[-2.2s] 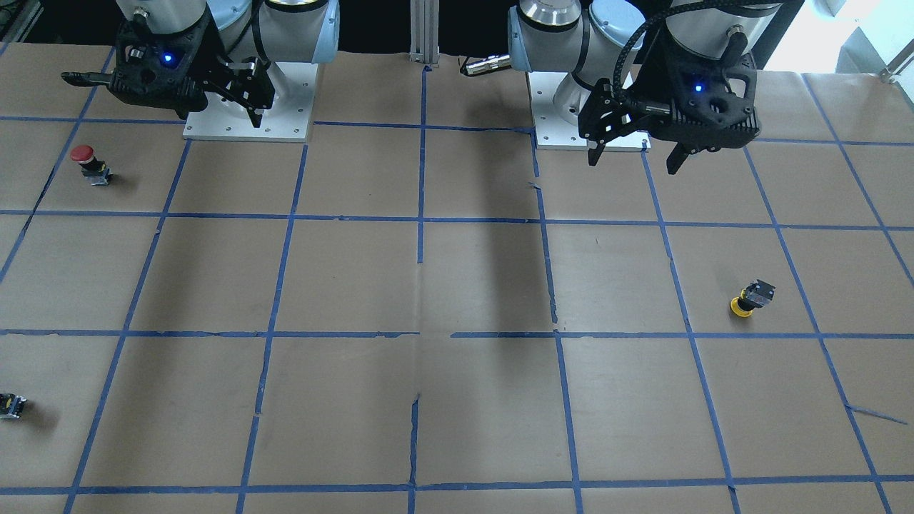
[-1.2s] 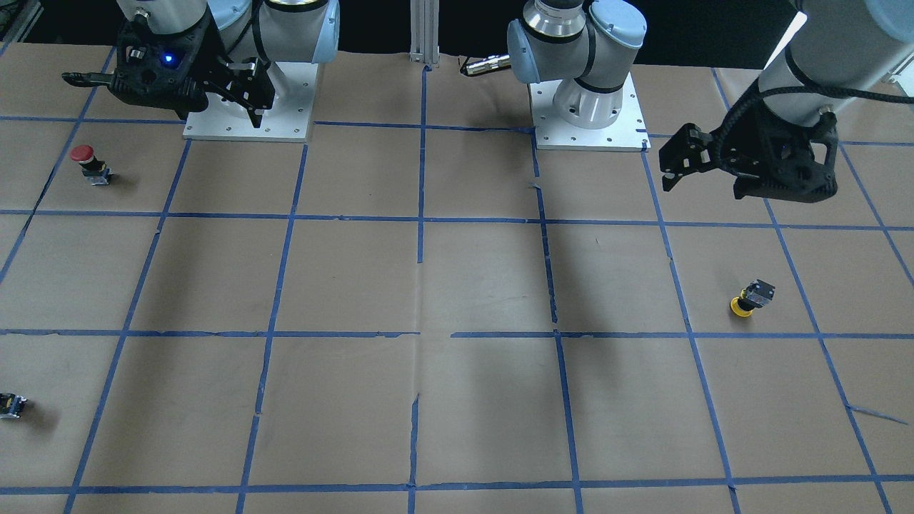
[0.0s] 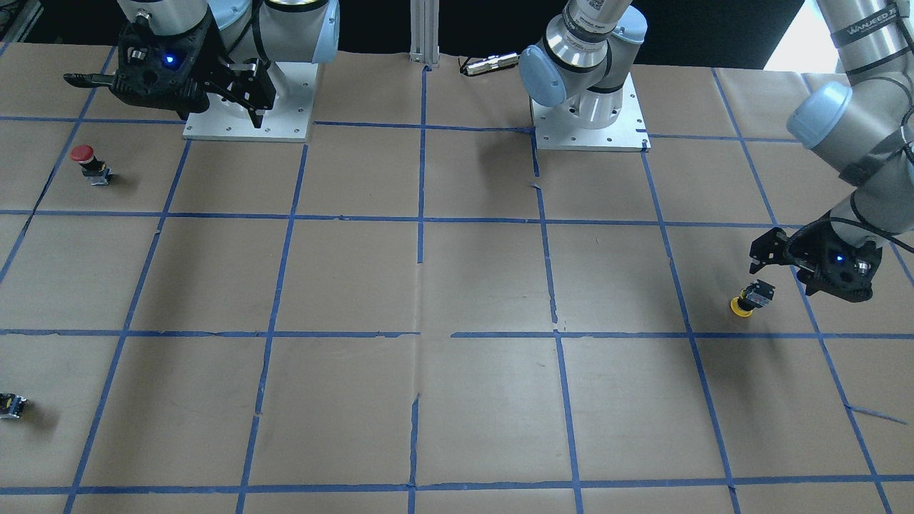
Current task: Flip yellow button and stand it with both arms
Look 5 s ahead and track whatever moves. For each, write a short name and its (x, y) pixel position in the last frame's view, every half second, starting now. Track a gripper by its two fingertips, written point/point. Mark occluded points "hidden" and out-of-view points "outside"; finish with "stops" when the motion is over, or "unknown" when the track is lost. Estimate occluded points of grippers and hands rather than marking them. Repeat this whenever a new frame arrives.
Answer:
yellow push button: (753, 298) (753, 298) (753, 298) (753, 299) (741, 297) (642, 276) (520, 250) (465, 189) (424, 140) (415, 134) (407, 128)
robot's left gripper: (802, 291)/(751, 271) (786, 306)/(738, 283) (779, 308)/(735, 287) (765, 305)/(744, 295) (754, 303)/(734, 291) (660, 288)/(643, 273) (532, 258)/(518, 240) (458, 183)/(451, 160) (428, 145)/(426, 119) (412, 135)/(411, 108) (411, 135)/(410, 109)
robot's right gripper: (256, 124)/(189, 116) (255, 125)/(189, 117) (255, 126)/(189, 117) (256, 126)/(189, 117) (259, 127)/(194, 118) (261, 127)/(197, 119) (314, 127)/(258, 121) (341, 124)/(298, 117) (346, 115)/(319, 104) (361, 104)/(346, 89) (370, 127)/(358, 103)

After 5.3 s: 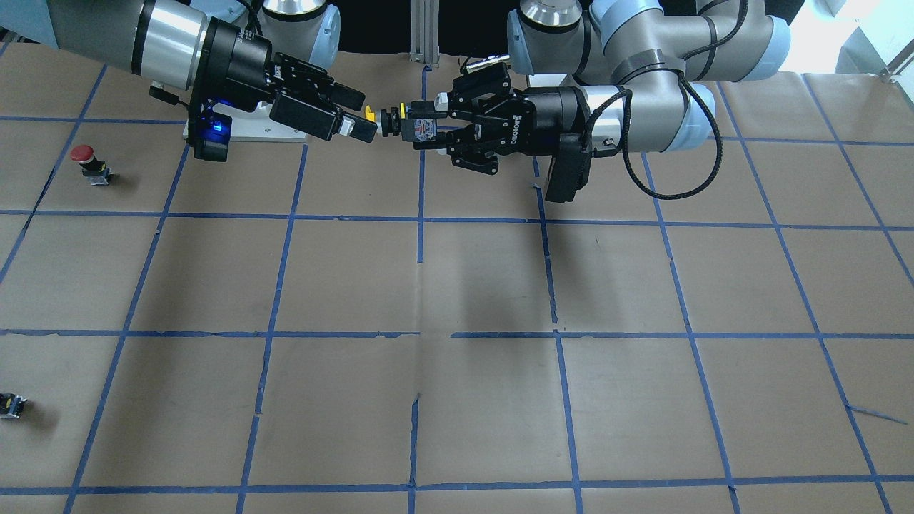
yellow push button: (401, 124) (401, 124) (401, 124) (401, 124) (400, 123) (390, 127) (366, 137) (341, 148) (286, 159) (183, 173) (116, 195)
robot's left gripper: (411, 136)/(410, 109) (411, 135)/(410, 108) (411, 135)/(410, 108) (411, 134)/(409, 107) (411, 135)/(409, 108) (411, 134)/(409, 105) (424, 148)/(417, 98) (491, 204)/(465, 168) (570, 229)/(522, 208) (654, 194)/(588, 186) (684, 182)/(610, 177)
robot's right gripper: (373, 132)/(363, 103) (379, 134)/(373, 102) (382, 143)/(377, 111) (383, 140)/(379, 110) (388, 135)/(386, 119) (387, 135)/(385, 119) (369, 143)/(368, 127) (330, 159)/(325, 145) (286, 165)/(272, 157) (194, 170)/(172, 173) (126, 192)/(102, 204)

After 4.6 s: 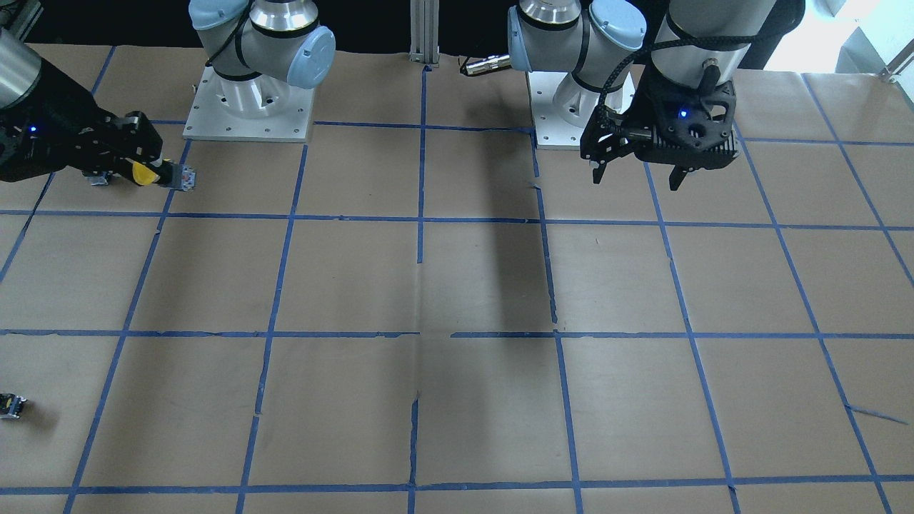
yellow push button: (161, 176) (108, 202) (83, 235) (58, 268) (57, 270) (61, 264) (64, 259) stops
robot's left gripper: (665, 188)/(597, 181) (686, 181)/(612, 176) (673, 177)/(599, 169) (684, 160)/(611, 154) stops
robot's right gripper: (174, 174)/(151, 179) (117, 197)/(93, 210) (75, 250)/(52, 266) (65, 265)/(44, 283) (61, 264)/(42, 282) (68, 253)/(51, 272) (71, 249)/(55, 268) (76, 236)/(49, 270) (77, 207)/(38, 245) (83, 199)/(24, 228) (165, 165)/(99, 173)

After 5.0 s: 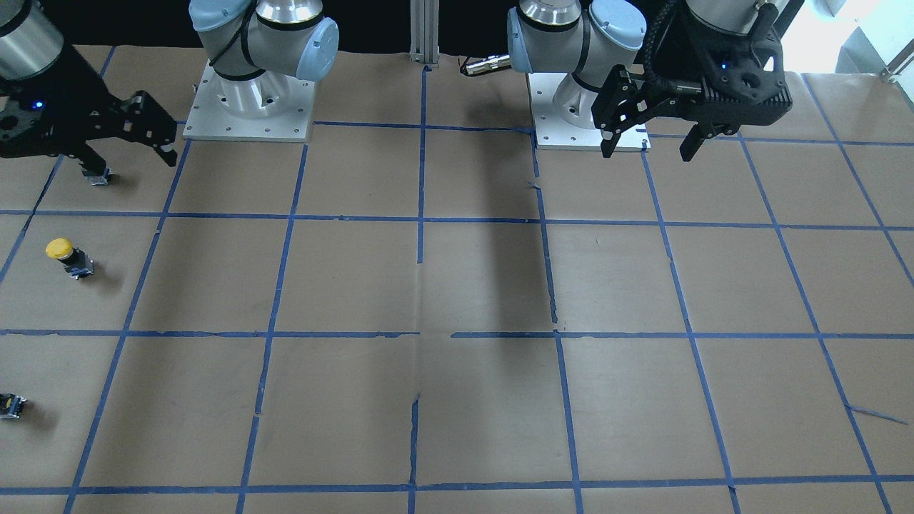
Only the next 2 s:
robot's right gripper: (173, 161)/(107, 168) (259, 110)/(190, 109) (287, 98)/(217, 96) (248, 111)/(180, 103) (241, 110)/(173, 100)

